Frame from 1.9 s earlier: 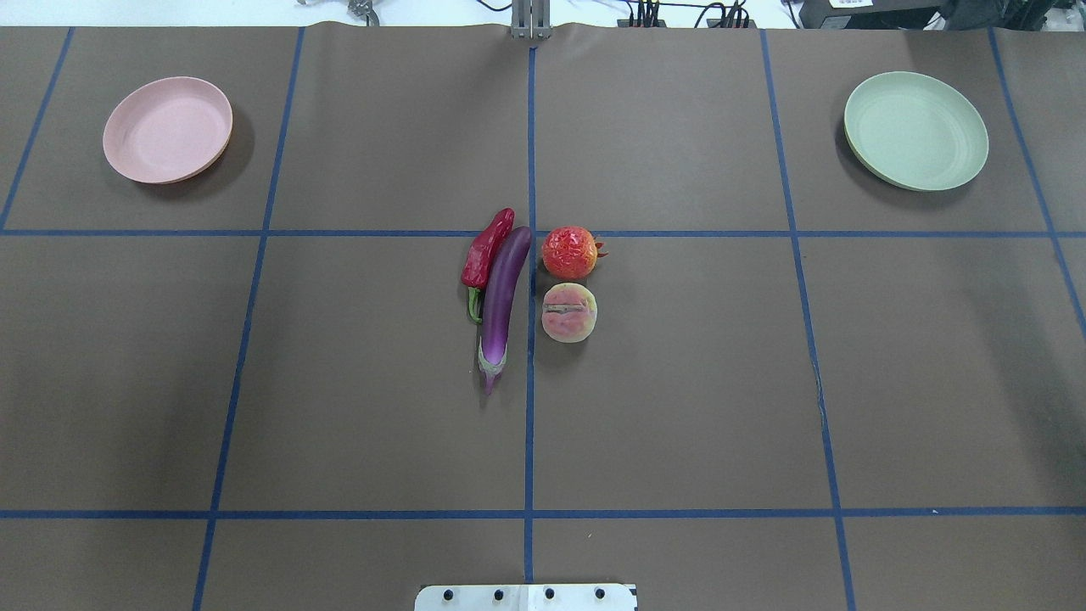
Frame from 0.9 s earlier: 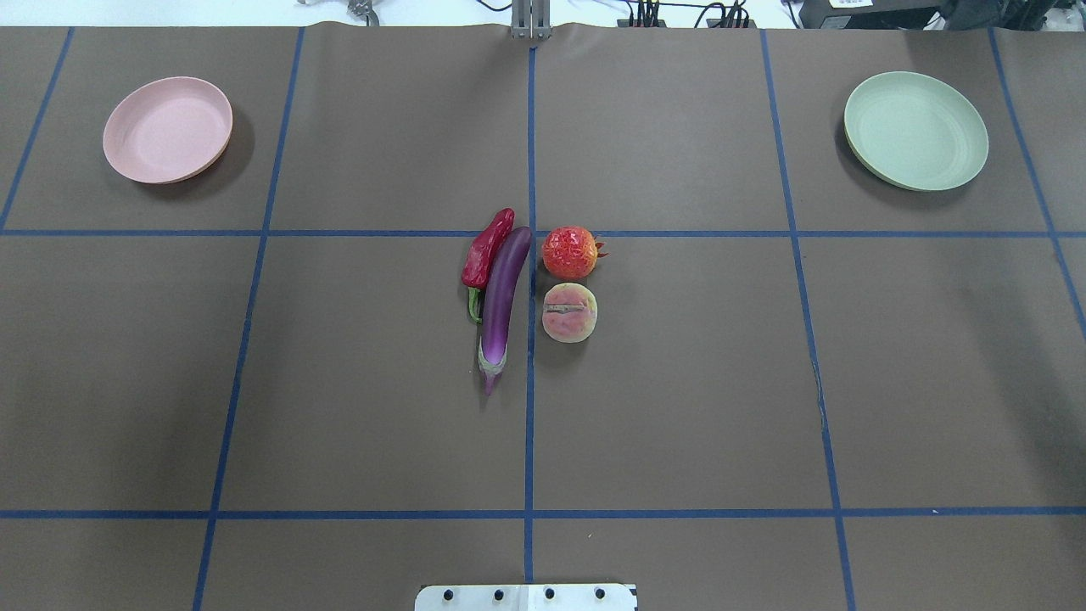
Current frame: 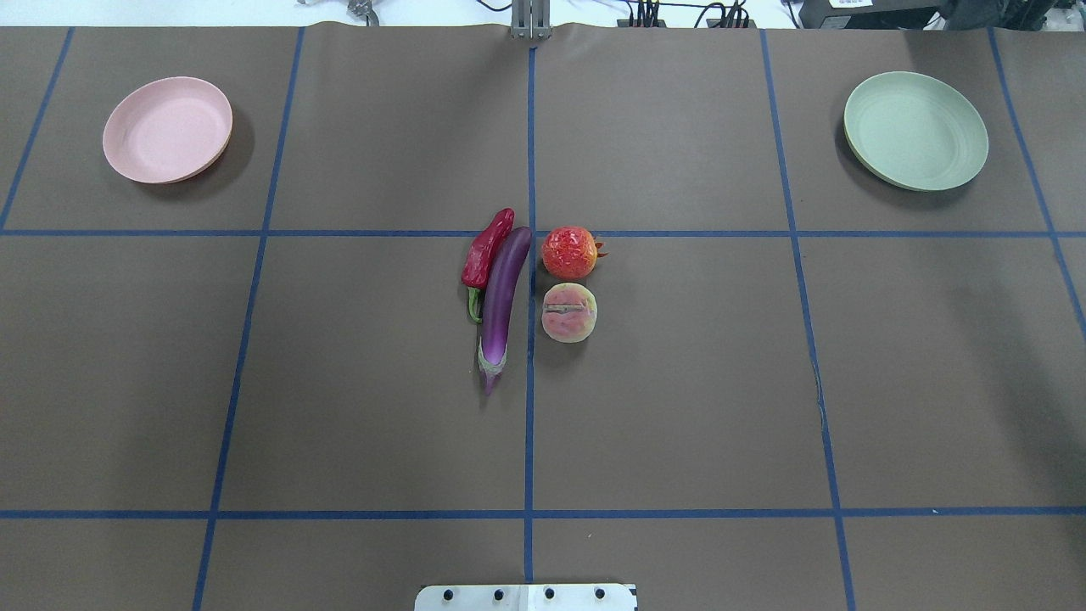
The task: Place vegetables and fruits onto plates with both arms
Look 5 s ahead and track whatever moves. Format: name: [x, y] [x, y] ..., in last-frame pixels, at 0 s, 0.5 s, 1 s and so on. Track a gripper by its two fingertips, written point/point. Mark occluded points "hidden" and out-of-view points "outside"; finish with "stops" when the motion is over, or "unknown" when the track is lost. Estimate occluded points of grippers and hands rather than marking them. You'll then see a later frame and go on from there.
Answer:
purple eggplant: [502, 302] [502, 302] [502, 302] [502, 302] [502, 302] [502, 302] [509, 299] [460, 254] [373, 183] [287, 111] [216, 78]
robot's left gripper: outside/[18, 178] [154, 230]/[226, 224] [313, 287]/[383, 275] [424, 314]/[489, 302] [463, 330]/[524, 318] [471, 344]/[522, 335] [491, 349]/[516, 345] [488, 321]/[513, 316] [404, 234]/[430, 228] [280, 155]/[306, 153] [175, 104]/[201, 105]
robot's right gripper: outside outside outside [1037, 193]/outside [951, 170]/[1018, 180] [931, 162]/[997, 173] [904, 156]/[970, 168] [853, 156]/[919, 172] [748, 175]/[816, 189] [646, 184]/[712, 200] [569, 188]/[632, 205]

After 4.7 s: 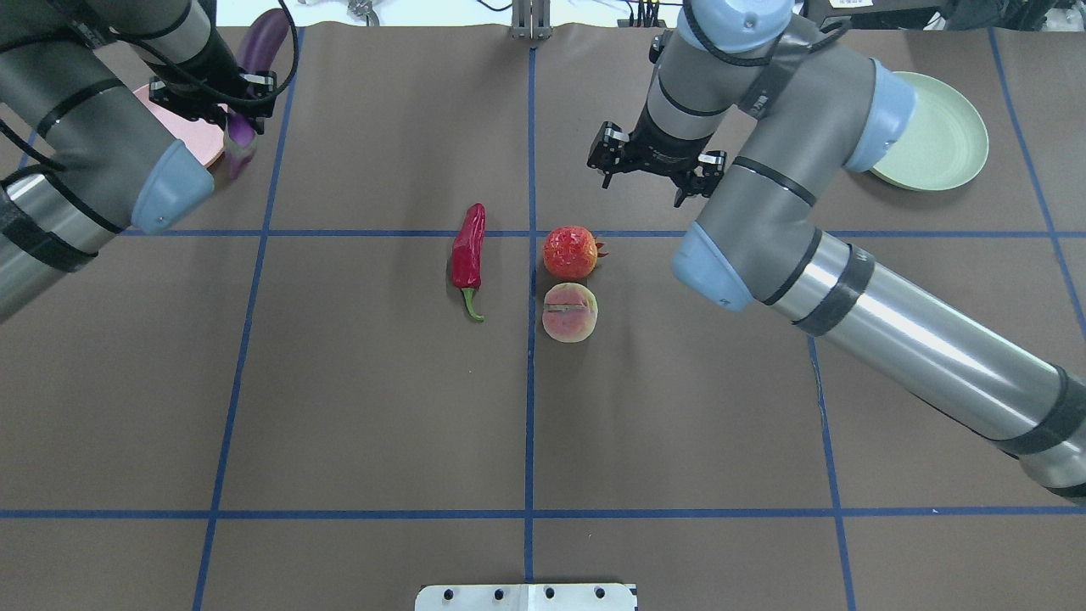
purple eggplant: [253, 83] [191, 75] [136, 69] [130, 76] [135, 83] [162, 95] [176, 98] [158, 98] hidden [169, 98] [170, 98]
red pomegranate: [570, 253] [570, 253] [570, 253] [570, 253] [570, 253] [572, 253] [565, 245] [595, 185] [686, 135] [789, 101] [837, 98]
robot's left gripper: [237, 132]/[263, 131] [147, 97]/[173, 99] [120, 106]/[145, 108] [109, 110]/[134, 113] [104, 114]/[131, 119] [80, 101]/[145, 117] [95, 83]/[162, 99] [208, 97]/[272, 99] [384, 189]/[446, 184] [439, 227]/[498, 224] [445, 241]/[500, 239]
robot's right gripper: [610, 185]/[675, 201] [555, 194]/[616, 211] [543, 213]/[603, 228] [542, 229]/[601, 243] [544, 234]/[602, 247] [547, 235]/[601, 248] [545, 227]/[590, 239] [575, 165]/[621, 181] [675, 111]/[723, 124] [768, 87]/[818, 93] [823, 88]/[874, 89]

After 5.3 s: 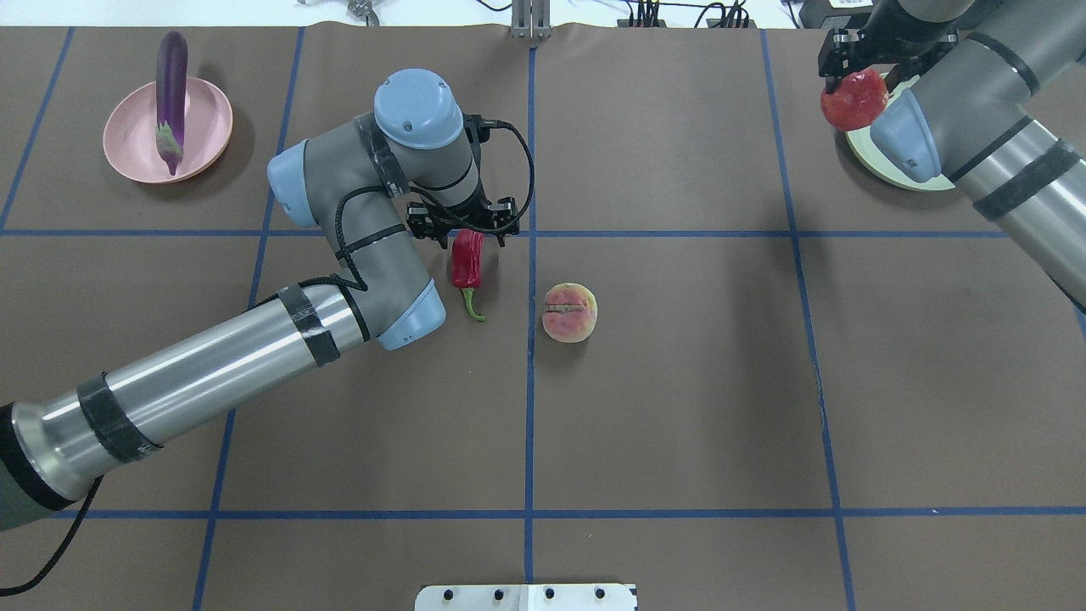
red chili pepper: [468, 256] [439, 214] [410, 172] [296, 83] [185, 33] [178, 70] hidden hidden [192, 115] stops
red pomegranate: [853, 98] [881, 105] [909, 112] [912, 135] [911, 146] [911, 146] hidden hidden [911, 146] stops
robot's left gripper: [453, 249]/[500, 248] [468, 252]/[487, 251] [423, 185]/[443, 184] [301, 77]/[323, 79] [184, 19]/[207, 24] [178, 60]/[200, 65] [184, 93]/[204, 99] [170, 106]/[199, 116] [144, 71]/[207, 91] [120, 28]/[187, 47] outside/[157, 20]
robot's right gripper: [836, 92]/[887, 92] [861, 97]/[912, 94] [889, 104]/[937, 99] [899, 125]/[947, 118] [863, 136]/[924, 126] [824, 115]/[886, 113] [776, 110]/[844, 116] [709, 132]/[777, 143] [624, 176]/[691, 189] [563, 229]/[629, 240] [547, 270]/[610, 277]

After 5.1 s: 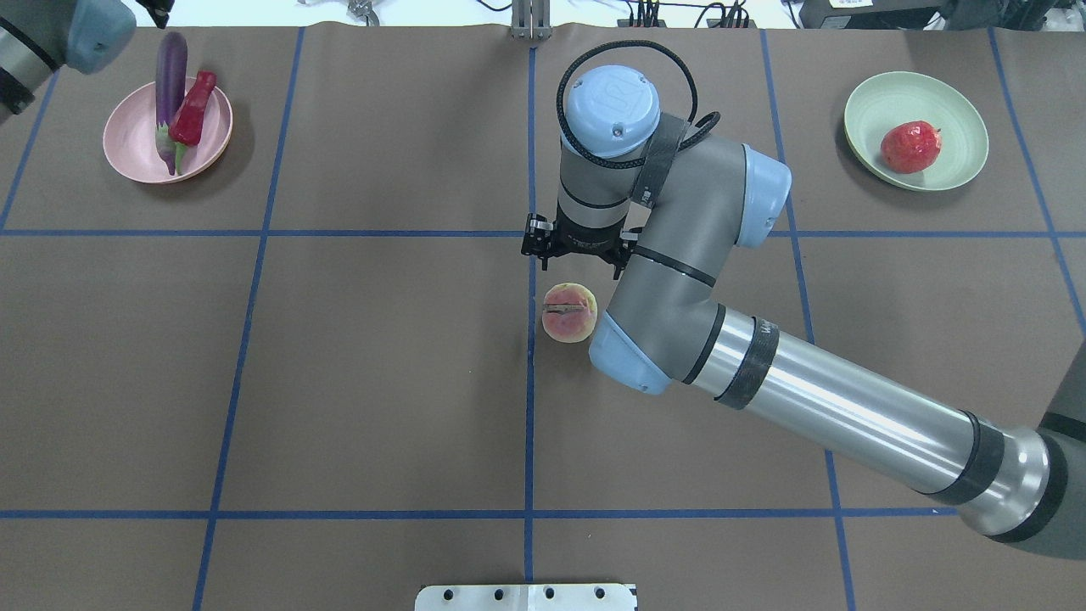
pink peach: [568, 312] [568, 312] [568, 312] [575, 292] [618, 228] [741, 136] [875, 70] [926, 62] [930, 72] [926, 85] [919, 93]
robot's left gripper: outside/[153, 17] outside/[128, 1] outside/[98, 18] outside/[26, 118] outside outside outside outside stops
robot's right gripper: [546, 274]/[610, 281] [543, 294]/[606, 300] [538, 304]/[597, 309] [544, 286]/[594, 295] [578, 217]/[631, 230] [699, 128]/[754, 133] [839, 72]/[893, 67] [900, 62]/[950, 57] [914, 77]/[963, 68] [900, 96]/[950, 85] [918, 63]/[980, 53]

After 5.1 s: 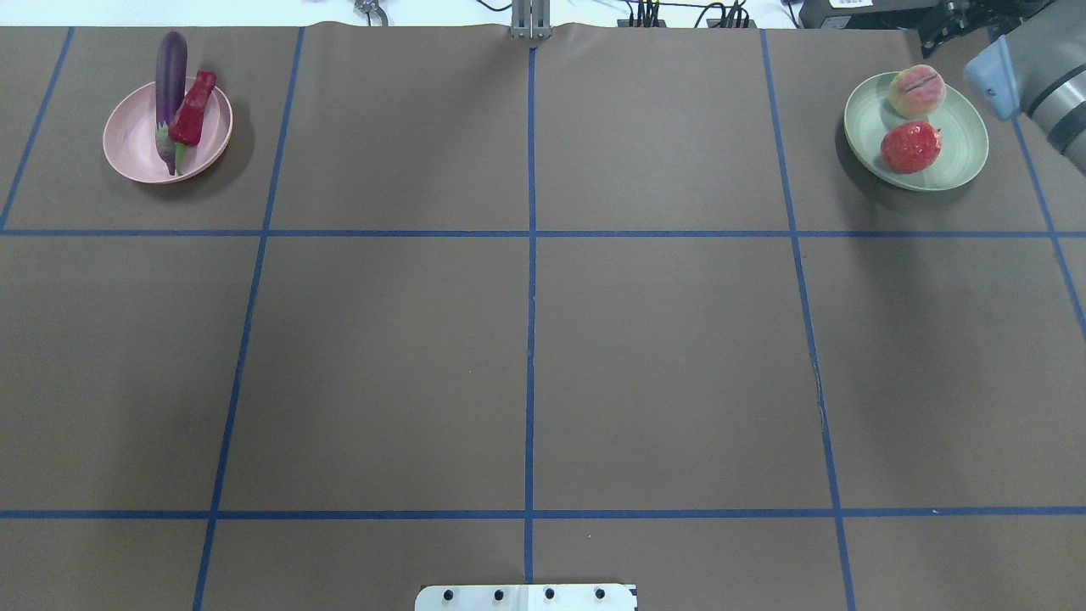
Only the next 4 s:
robot's right gripper: [926, 59]/[990, 50] [1005, 75]/[1076, 70] outside outside outside outside outside outside outside

